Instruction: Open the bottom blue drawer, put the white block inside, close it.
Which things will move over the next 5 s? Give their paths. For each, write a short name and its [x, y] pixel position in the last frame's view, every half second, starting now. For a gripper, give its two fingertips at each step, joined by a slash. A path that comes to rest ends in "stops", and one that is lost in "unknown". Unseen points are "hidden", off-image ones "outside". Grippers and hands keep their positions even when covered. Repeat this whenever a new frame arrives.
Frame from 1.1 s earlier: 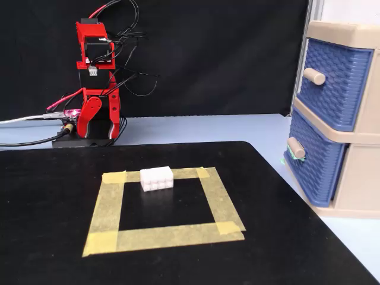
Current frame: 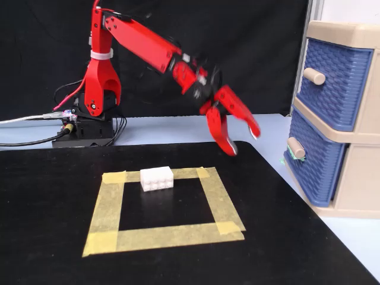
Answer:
white block: [157, 179] [157, 179] [157, 179] [157, 179] [157, 179] [157, 179] [157, 179] [153, 164] [149, 146] hidden hidden
blue drawer with green-marked handle: [353, 158] [353, 158] [343, 157] [314, 153] [290, 151] [286, 151] stops
red robot gripper: [234, 155]/[257, 138] [271, 165]/[285, 138] [282, 166]/[291, 138] [249, 159]/[260, 137] [195, 141]/[210, 130] [152, 130]/[170, 137] [155, 166]/[167, 178] [151, 161]/[164, 174] [145, 147]/[160, 160] [177, 130]/[198, 133] [217, 111]/[247, 104]

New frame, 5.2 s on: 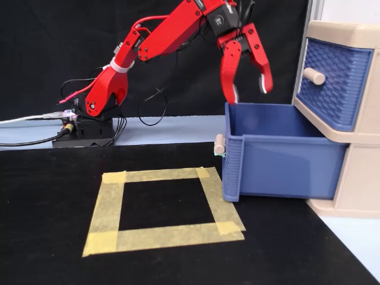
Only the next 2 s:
blue drawer with green-marked handle: [286, 151] [286, 151] [343, 157] [354, 159] [354, 159]
red robot gripper: [233, 104]/[266, 93] [158, 110]/[190, 112] [252, 135]/[286, 124] [183, 76]/[219, 61] [93, 123]/[125, 121]

